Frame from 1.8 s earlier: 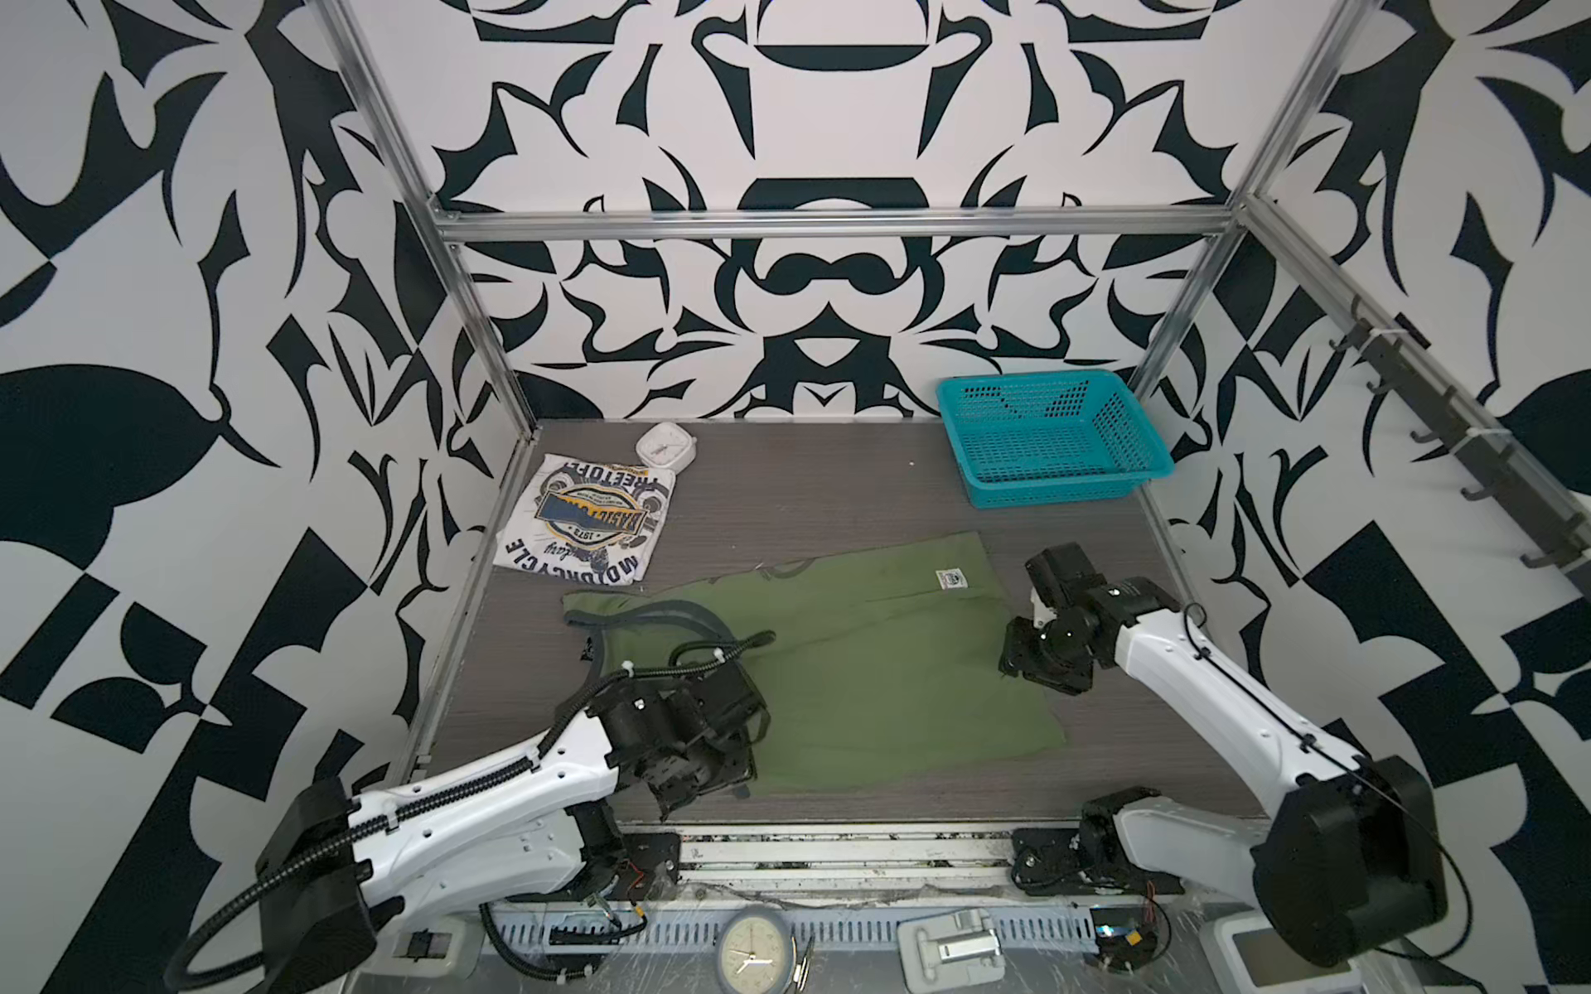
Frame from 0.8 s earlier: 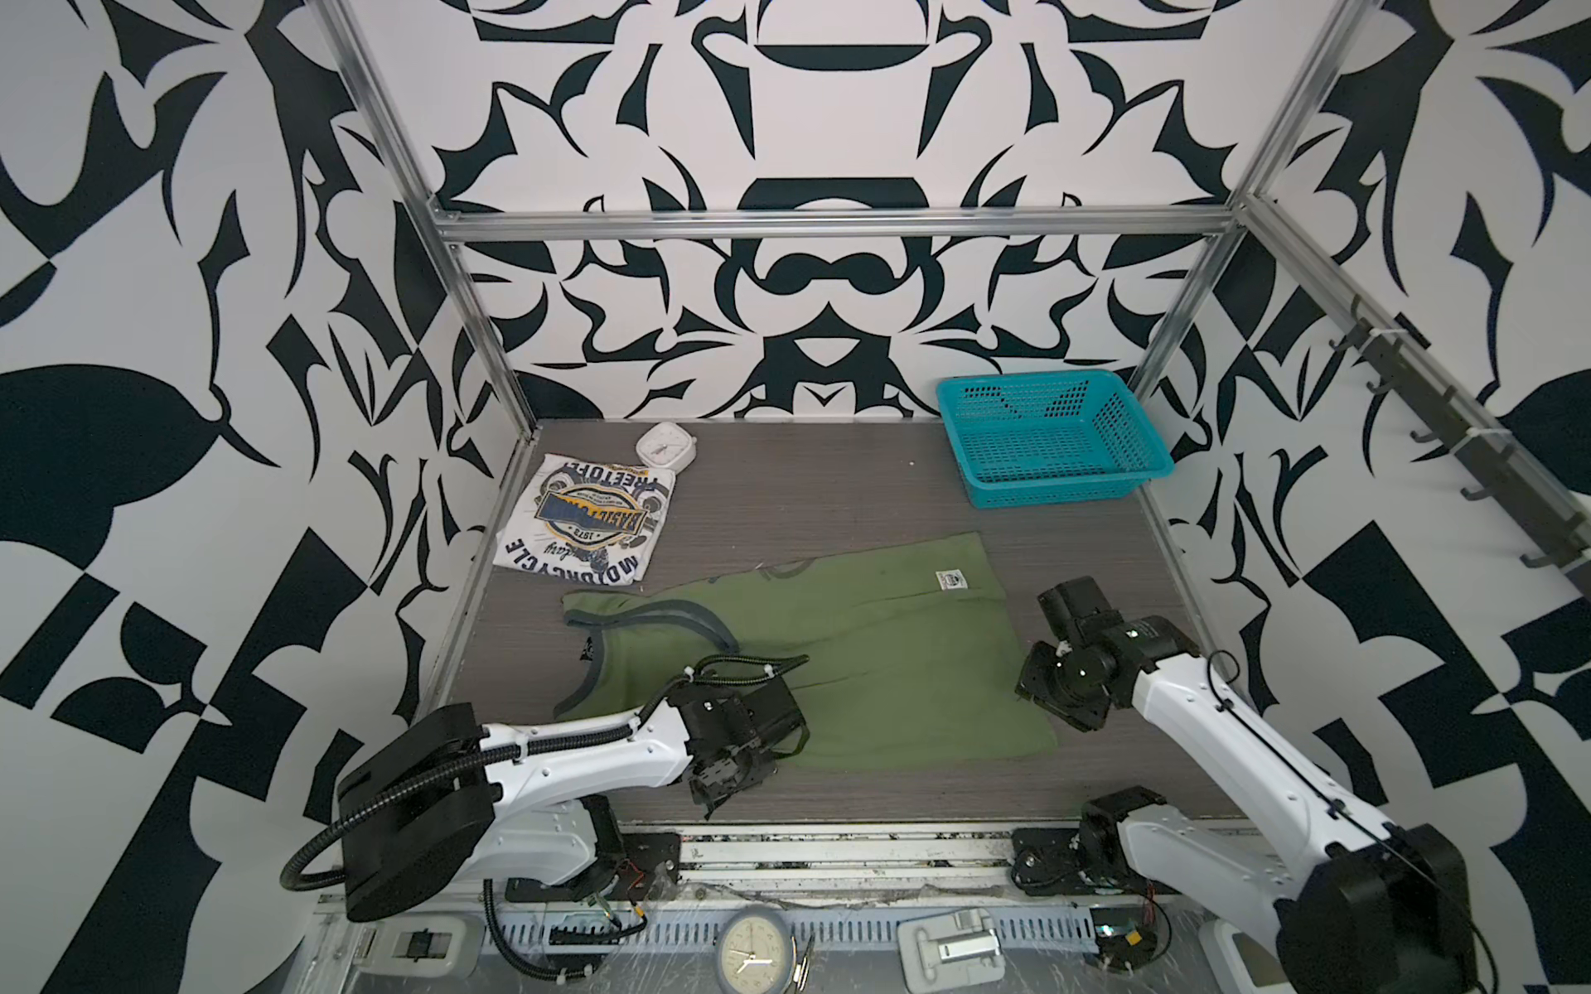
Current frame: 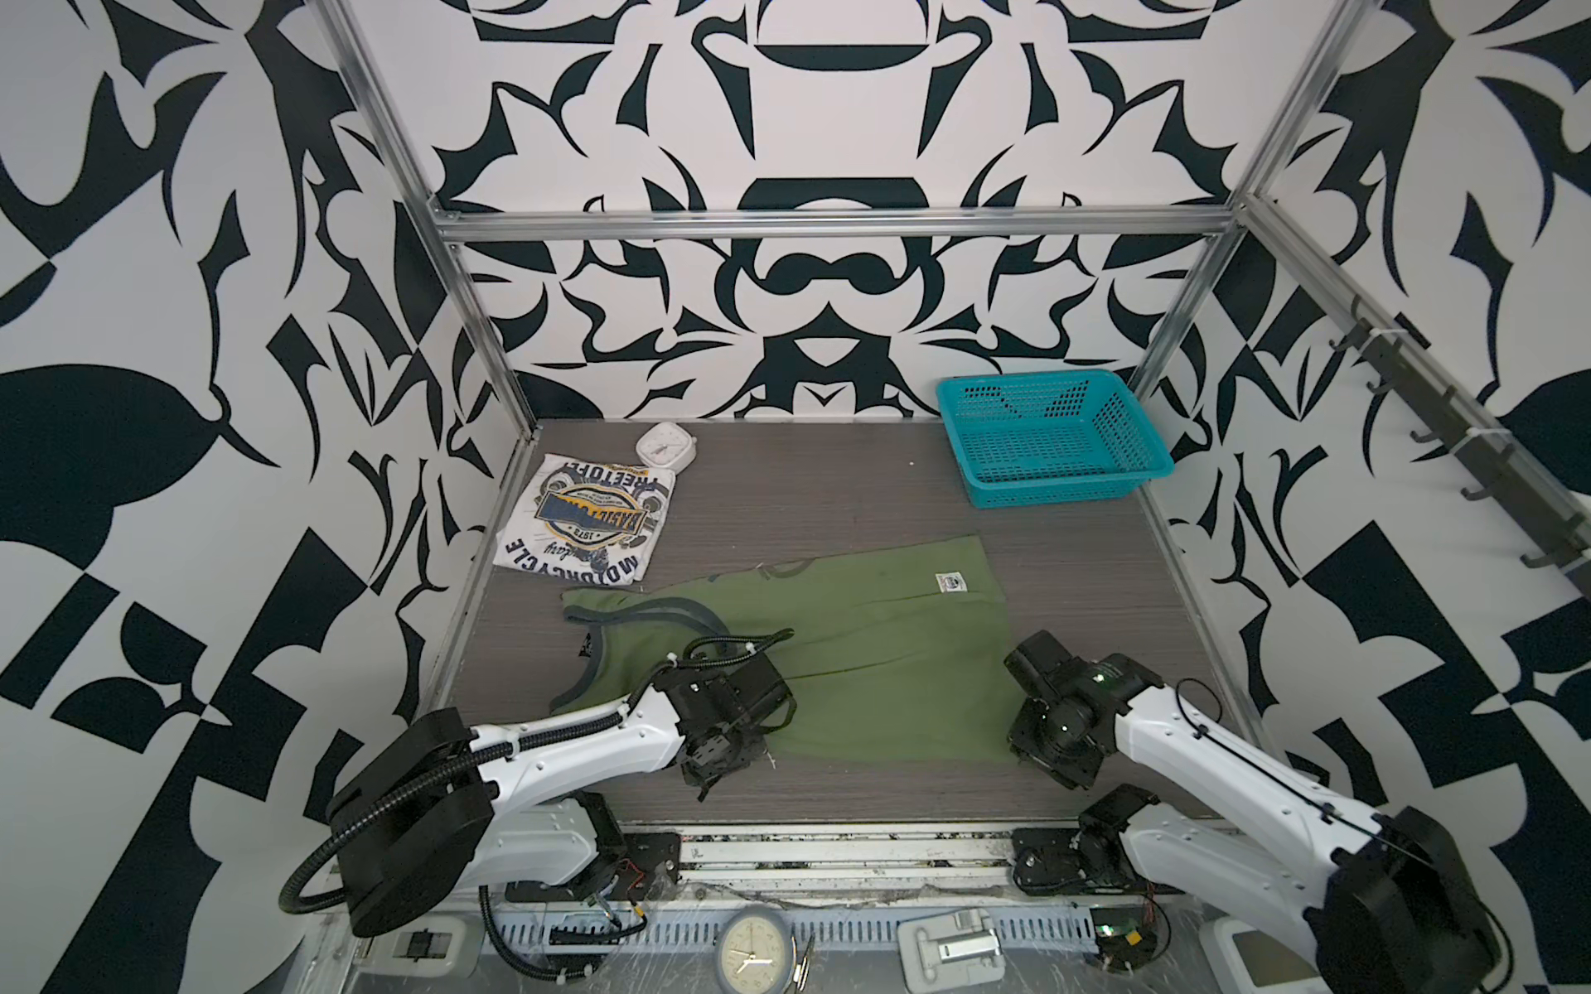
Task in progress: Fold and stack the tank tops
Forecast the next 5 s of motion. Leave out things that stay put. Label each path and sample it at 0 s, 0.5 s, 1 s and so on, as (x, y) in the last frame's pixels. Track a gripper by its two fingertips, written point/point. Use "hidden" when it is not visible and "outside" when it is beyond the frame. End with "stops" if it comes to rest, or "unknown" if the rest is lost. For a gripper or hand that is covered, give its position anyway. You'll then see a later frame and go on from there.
green tank top: (815, 656) (815, 658) (815, 651) (803, 647) (800, 646) (800, 646) (800, 646) (800, 646) (800, 646) (800, 646) (848, 636)
robot's left gripper: (731, 755)/(734, 753) (739, 757)/(742, 756) (751, 772)/(754, 771) (743, 684)/(746, 683) (725, 672)/(748, 663) (721, 656)/(754, 643) (739, 650)/(748, 646) (725, 661)/(736, 655) (702, 651)/(741, 635) (729, 642)/(771, 628) (768, 648)/(808, 640)
robot's right gripper: (1023, 754)/(1048, 770) (1030, 750)/(1035, 752) (1032, 693)/(1033, 693) (1009, 613)/(1010, 613) (987, 592)/(1007, 598) (980, 595)/(1004, 601) (983, 601)/(991, 603) (1000, 595)/(1000, 596) (990, 584)/(1018, 591) (929, 590)/(957, 595) (998, 602)/(1020, 615)

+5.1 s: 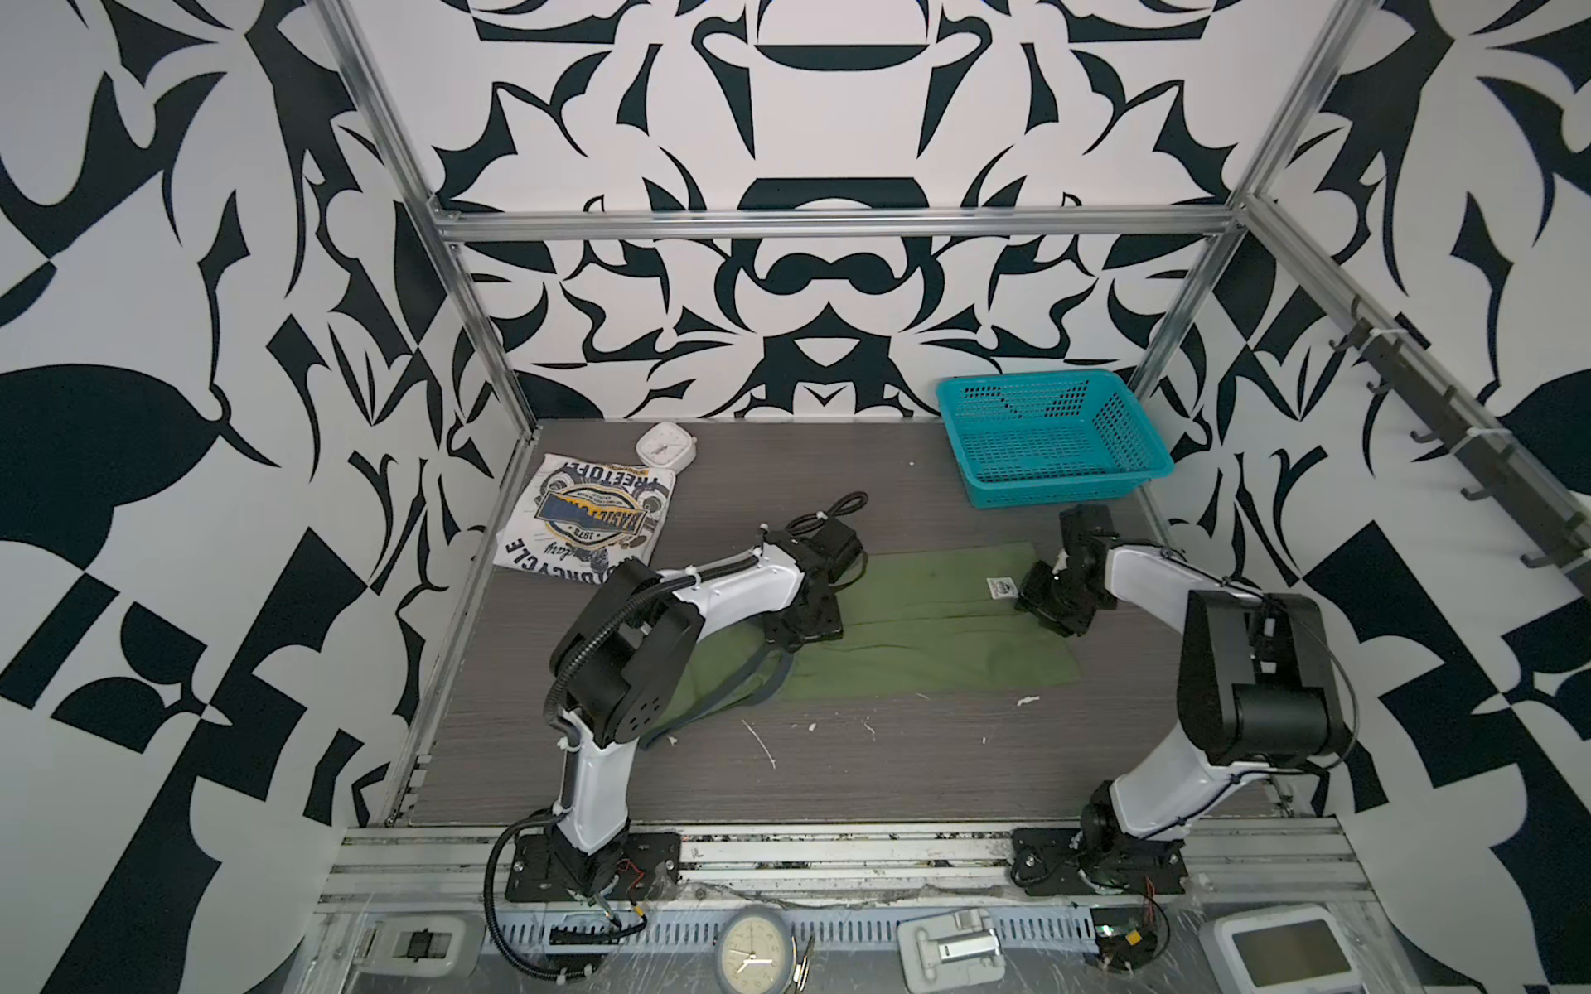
green tank top: (860, 634) (878, 632) (897, 630) (915, 629) (915, 629) (912, 629) (910, 629) stops
robot's left gripper: (787, 643)/(827, 636) (793, 624)/(845, 618) (666, 713)/(709, 692) (694, 702)/(713, 691) (708, 659)/(710, 657) (677, 655)/(693, 641) (663, 672)/(696, 659) (673, 665)/(697, 661) (677, 657)/(681, 656) (669, 644)/(670, 643) (654, 654)/(655, 653)
robot's right gripper: (1019, 607)/(1041, 622) (1071, 595)/(1094, 614) (1018, 599)/(1043, 612) (1016, 601)/(1041, 614) (1014, 606)/(1039, 619) (1014, 610)/(1039, 623) (1013, 613)/(1037, 625) (1012, 614)/(1037, 626) (1012, 615)/(1037, 627) (1018, 629)/(1044, 640) (1025, 636)/(1052, 646)

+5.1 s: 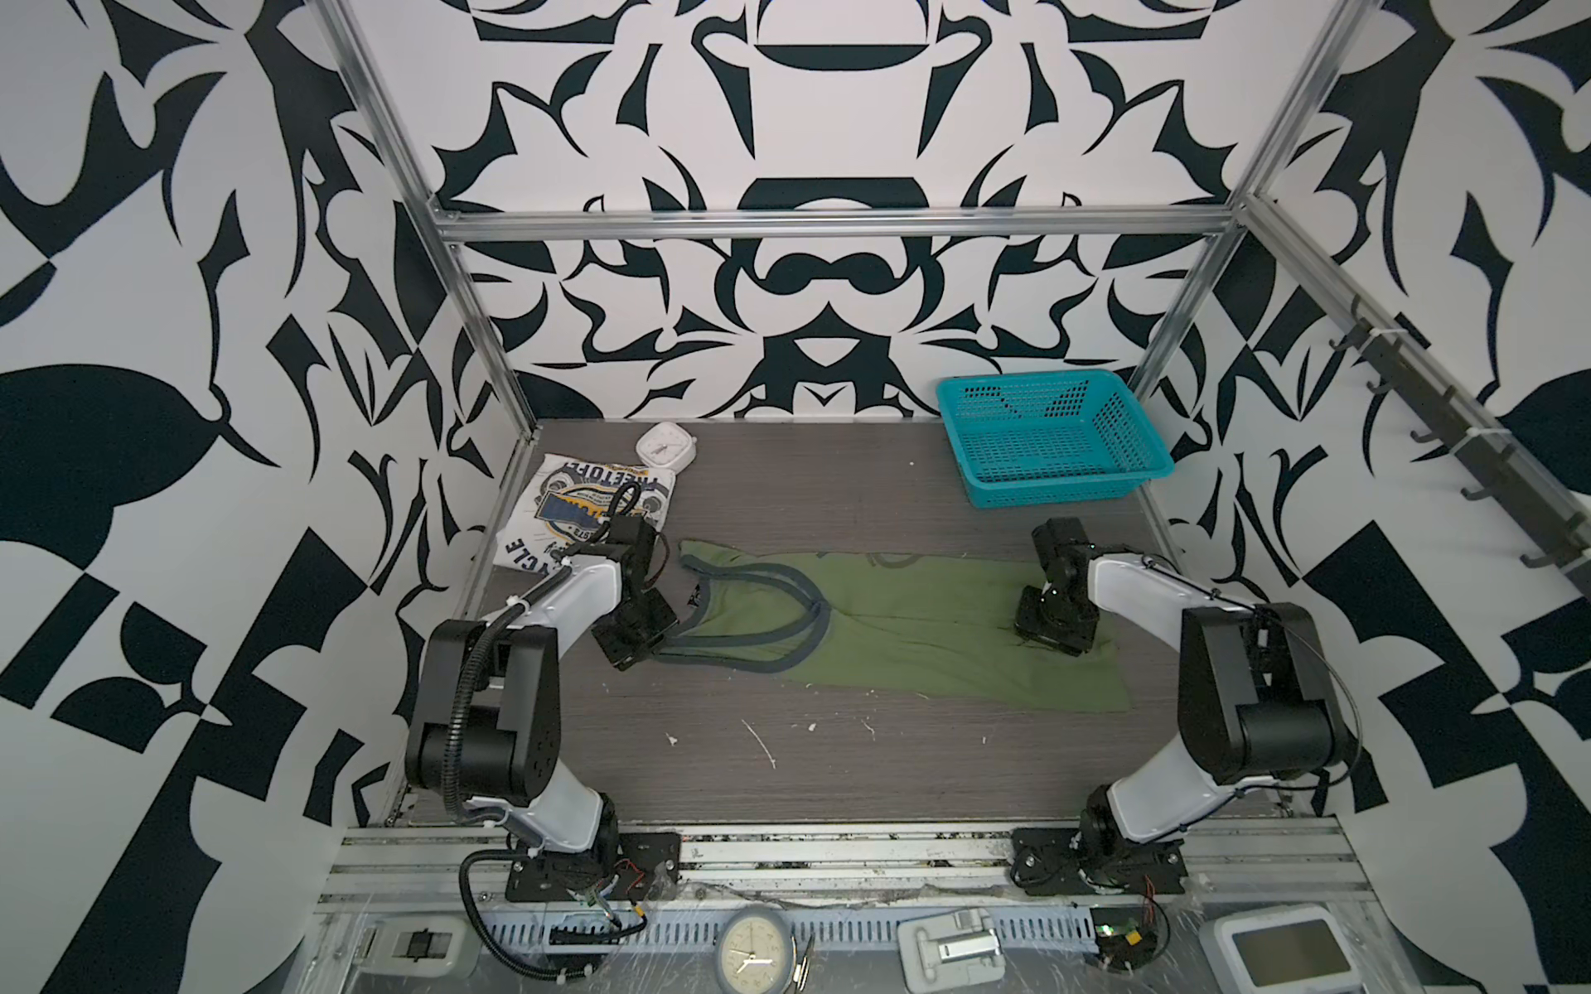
green tank top: (897, 626) (896, 626) (895, 626) (893, 626) (891, 626) (890, 627) (890, 629) (902, 647) (877, 653) stops
robot's left gripper: (652, 653)/(653, 653) (632, 642)/(657, 625) (637, 652)/(664, 632) (628, 658)/(661, 631) (644, 638)/(678, 605) (688, 649)/(710, 633) (714, 605)/(727, 598) (735, 559)/(744, 555) (766, 506)/(783, 501) (778, 562)/(801, 556) (801, 591)/(817, 587)
robot's right gripper: (1027, 636)/(1054, 646) (980, 597)/(1006, 601) (955, 604)/(980, 606) (957, 602)/(982, 603) (958, 604)/(984, 606) (942, 580)/(967, 581) (957, 621)/(983, 621) (951, 656)/(977, 659) (883, 685)/(909, 686) (937, 641)/(963, 643) (942, 668)/(968, 670)

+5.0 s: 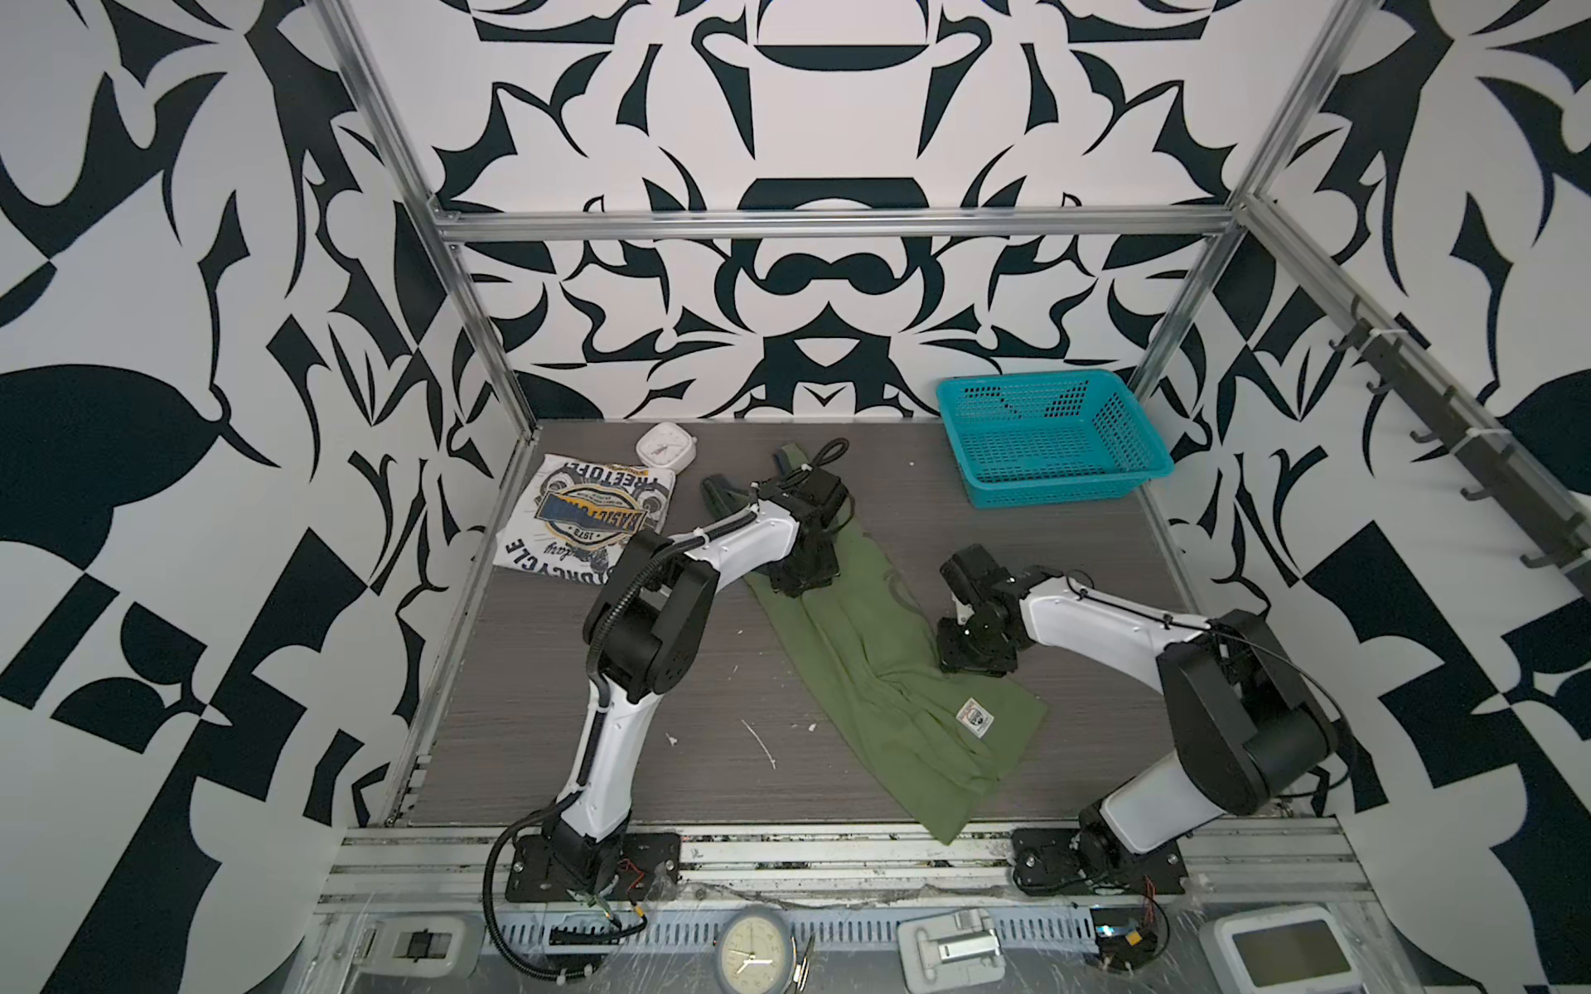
green tank top: (878, 654) (832, 625) (829, 621) (828, 613) (828, 599) (828, 584) (825, 553) (823, 532) stops
robot's left gripper: (801, 587)/(817, 582) (794, 538)/(816, 534) (766, 578)/(810, 570) (722, 773)/(767, 760) (762, 791)/(776, 786) (782, 713)/(783, 712) (786, 524)/(787, 523) (767, 518)/(787, 508) (718, 564)/(763, 543) (733, 635)/(765, 613) (758, 620)/(761, 618)
robot's right gripper: (941, 669)/(966, 671) (871, 702)/(896, 704) (901, 721)/(927, 723) (922, 766)/(947, 769) (918, 772)/(924, 773) (904, 725)/(904, 725) (880, 532)/(880, 532) (862, 517)/(879, 523) (897, 555)/(928, 565) (884, 626)/(902, 632) (882, 629)/(883, 629)

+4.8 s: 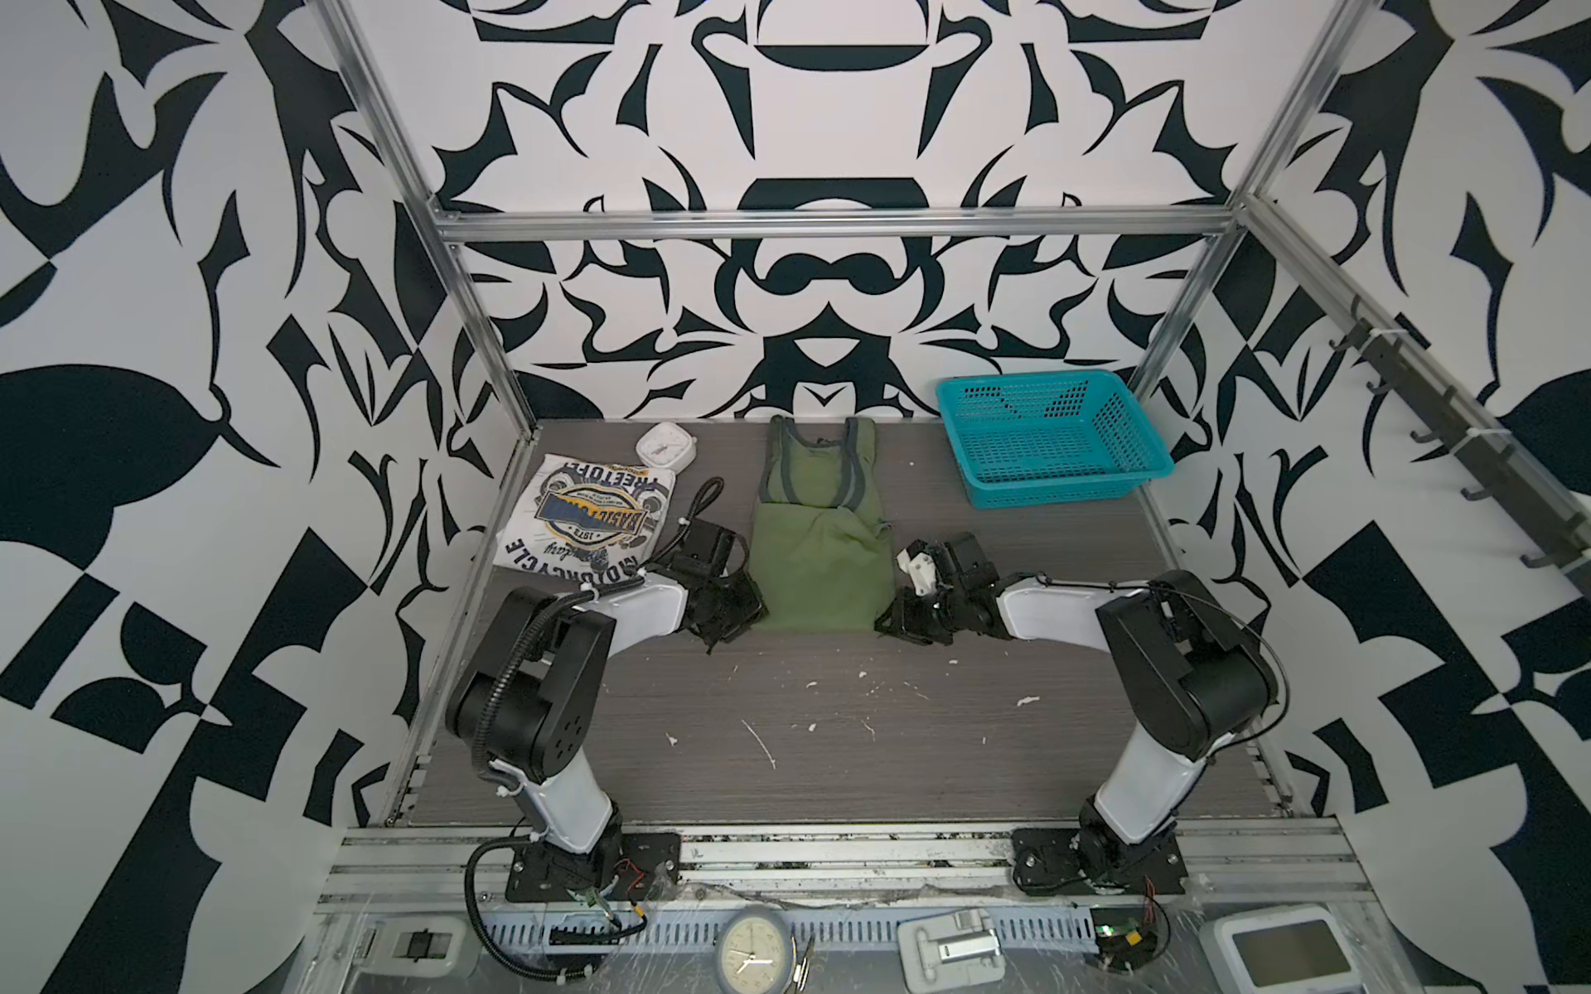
robot's left gripper: (755, 623)/(768, 613) (751, 617)/(752, 616) (764, 636)/(766, 636) (785, 520)/(786, 520) (772, 479)/(773, 478) (773, 465)/(787, 452) (769, 469)/(793, 454) (782, 480)/(800, 469) (759, 484)/(787, 466) (741, 521)/(784, 494) (755, 539)/(796, 513)
robot's right gripper: (876, 626)/(881, 628) (894, 632)/(894, 633) (908, 645)/(909, 645) (903, 539)/(904, 539) (890, 502)/(891, 502) (888, 484)/(898, 490) (878, 478)/(897, 482) (868, 490)/(881, 493) (881, 481)/(910, 489) (872, 530)/(914, 542) (866, 534)/(905, 550)

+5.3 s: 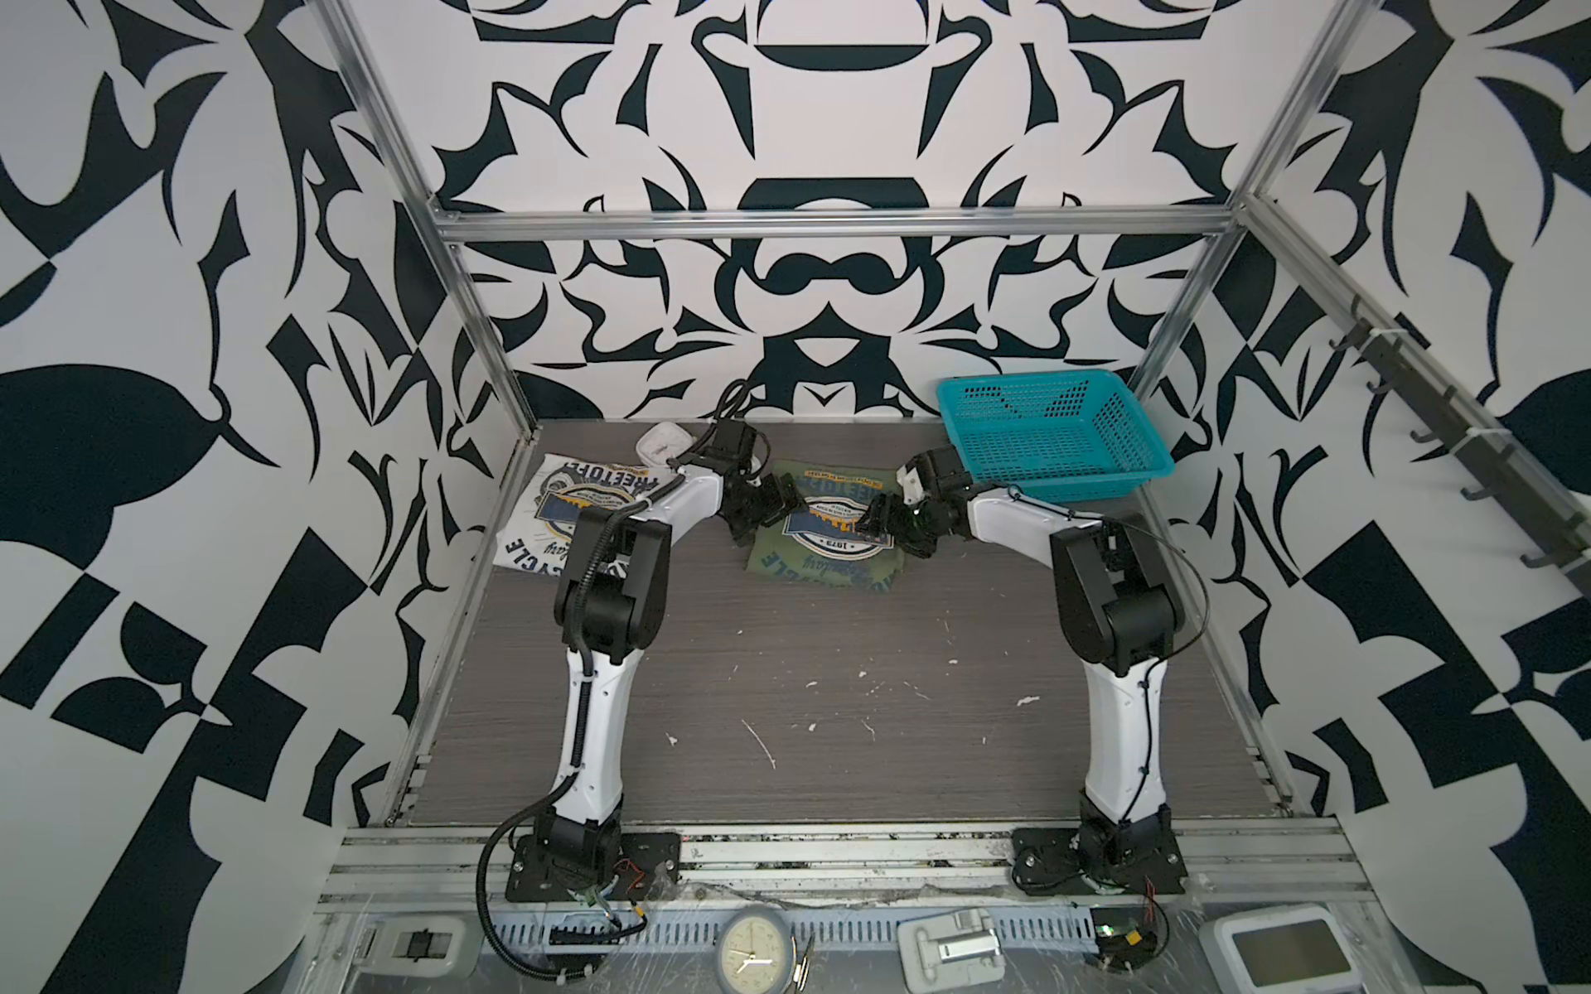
green tank top: (828, 527) (809, 535) (748, 534) (660, 525) (655, 528) (682, 527) (685, 511) (668, 531) (654, 547) stops
white printed tank top: (587, 519) (587, 519) (587, 519) (589, 522) (612, 536) (642, 554) stops
robot's left gripper: (771, 535)/(810, 510) (788, 536)/(798, 529) (719, 526)/(725, 523) (618, 515)/(623, 511) (626, 561)/(631, 557) (683, 557)/(688, 554) (649, 493)/(654, 490) (631, 540)/(640, 534) (566, 558)/(609, 530) (616, 534)/(671, 511) (669, 572)/(717, 571)
robot's right gripper: (855, 529)/(888, 543) (831, 538)/(843, 544) (757, 548)/(762, 550) (667, 529)/(672, 530) (676, 549)/(681, 551) (737, 546)/(742, 548) (709, 498)/(715, 499) (688, 548)/(693, 550) (699, 555)/(731, 564) (748, 557)/(783, 559) (838, 599)/(878, 596)

